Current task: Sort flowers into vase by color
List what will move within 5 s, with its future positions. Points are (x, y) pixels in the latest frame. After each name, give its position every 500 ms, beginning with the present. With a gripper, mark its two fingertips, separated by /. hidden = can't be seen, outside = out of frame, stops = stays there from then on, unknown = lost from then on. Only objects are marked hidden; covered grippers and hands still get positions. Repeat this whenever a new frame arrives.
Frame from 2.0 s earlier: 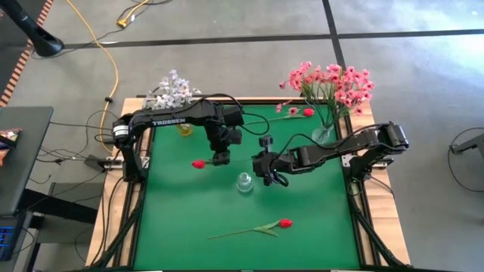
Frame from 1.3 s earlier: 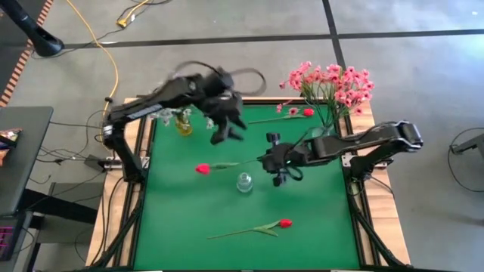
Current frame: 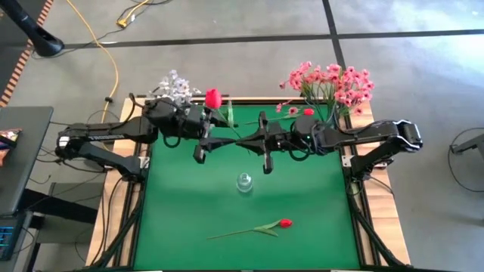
red tulip: (227, 118) (225, 119) (225, 116) (228, 116) (239, 135) (243, 141) (244, 142) (248, 146) (251, 150) (252, 157) (253, 159)
robot's left gripper: (237, 127)/(235, 140) (240, 125)/(239, 137) (239, 132)/(239, 132) (240, 133)/(240, 133) (245, 148)/(245, 148) (247, 150)/(247, 150) (250, 155)/(250, 155) (249, 156)/(249, 156) (257, 165)/(257, 165) (253, 167)/(253, 168) (249, 172)/(248, 178)
robot's right gripper: (235, 144)/(235, 143) (232, 141)/(232, 141) (232, 139)/(232, 137) (242, 146)/(243, 135) (271, 165)/(269, 154) (279, 179)/(276, 167) (281, 180)/(279, 168) (281, 180)/(279, 168) (281, 179)/(278, 167) (280, 177)/(277, 165) (275, 166)/(275, 155)

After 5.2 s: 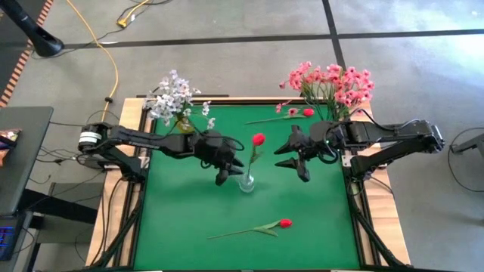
robot's left gripper: (244, 168)/(243, 174) (237, 141)/(239, 148) (238, 125)/(240, 132) (254, 112)/(257, 117) (258, 117)/(260, 122) (251, 120)/(253, 125) (250, 123)/(252, 128) (247, 125)/(248, 128) (247, 125)/(247, 129) (245, 125)/(245, 129) (242, 127)/(242, 130)

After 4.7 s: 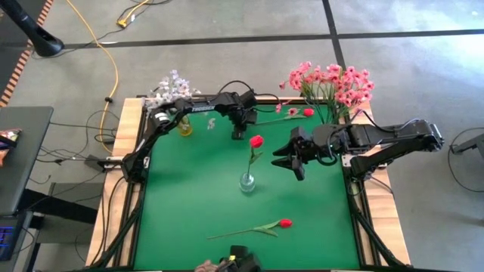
robot's right gripper: (271, 163)/(273, 154) (272, 163)/(273, 154) (272, 163)/(273, 154) (273, 164)/(274, 155) (275, 180)/(277, 171) (274, 153)/(282, 149) (265, 139)/(272, 134) (256, 130)/(262, 124) (251, 126)/(256, 119) (252, 129)/(255, 123) (253, 129)/(253, 128)

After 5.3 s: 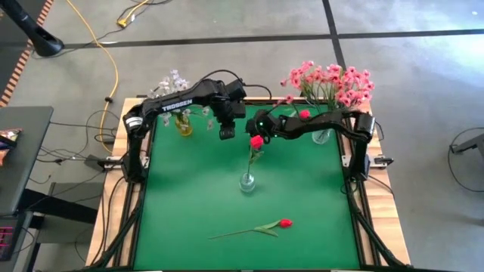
red tulip: (253, 158) (253, 158) (253, 158) (253, 158) (253, 158) (259, 164) stops
red tulip: (280, 122) (281, 122) (280, 123) (276, 125) (263, 133) (257, 137) stops
robot's left gripper: (233, 129)/(233, 132) (232, 126)/(232, 128) (232, 126)/(233, 129) (233, 126)/(234, 129) (233, 128)/(233, 130) (233, 118)/(233, 119) (230, 108)/(230, 109) (231, 114)/(231, 115) (242, 121)/(245, 128) (245, 131)/(247, 138) (241, 139)/(243, 145)
robot's right gripper: (247, 133)/(247, 133) (257, 131)/(258, 127) (271, 133)/(272, 125) (267, 132)/(267, 132) (253, 137)/(253, 137) (257, 124)/(257, 124) (261, 102)/(261, 102) (268, 101)/(268, 100) (280, 108)/(281, 107) (281, 120)/(282, 120) (281, 126)/(281, 125)

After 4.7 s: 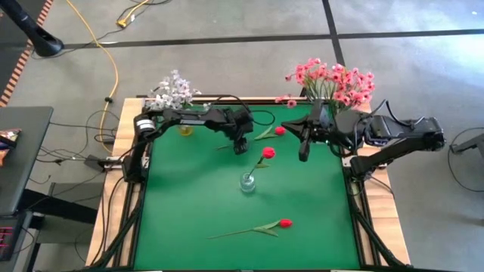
red tulip: (256, 138) (256, 138) (260, 124) (254, 86) (248, 48) (212, 96) (227, 124) (244, 141) (248, 146) (250, 148) (251, 151)
robot's left gripper: (243, 136)/(245, 142) (240, 141)/(241, 143) (246, 131)/(246, 131) (235, 103)/(235, 103) (234, 80)/(234, 80) (215, 119)/(215, 119) (231, 148)/(231, 148) (245, 161)/(245, 161) (250, 160)/(250, 160) (251, 164)/(251, 164) (248, 166)/(248, 166)
robot's right gripper: (281, 124)/(281, 124) (281, 126)/(281, 125) (281, 126)/(281, 125) (281, 127)/(281, 126) (281, 127)/(281, 126) (281, 126)/(281, 125) (281, 125)/(281, 124) (280, 132)/(280, 132) (280, 136)/(280, 135) (280, 136)/(280, 135) (280, 132)/(280, 131)

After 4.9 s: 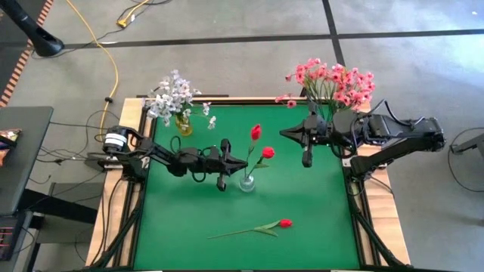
red tulip: (257, 229) (257, 229) (257, 229) (257, 229) (257, 229) (257, 229) (257, 229) (257, 229) (256, 229) (273, 227) (279, 195)
robot's left gripper: (248, 164)/(248, 164) (248, 165)/(248, 168) (245, 168)/(243, 177) (230, 190)/(228, 200) (225, 219)/(223, 230) (240, 232)/(240, 243) (251, 226)/(252, 236) (247, 227)/(247, 233) (245, 230)/(245, 231) (262, 227)/(262, 227) (266, 203)/(266, 203)
robot's right gripper: (280, 134)/(280, 133) (279, 130)/(280, 129) (279, 131)/(280, 130) (280, 136)/(280, 135) (267, 178)/(267, 177) (278, 210)/(278, 210) (295, 236)/(295, 235) (301, 230)/(301, 229) (304, 229)/(304, 228) (305, 231)/(305, 230) (312, 243)/(312, 242)

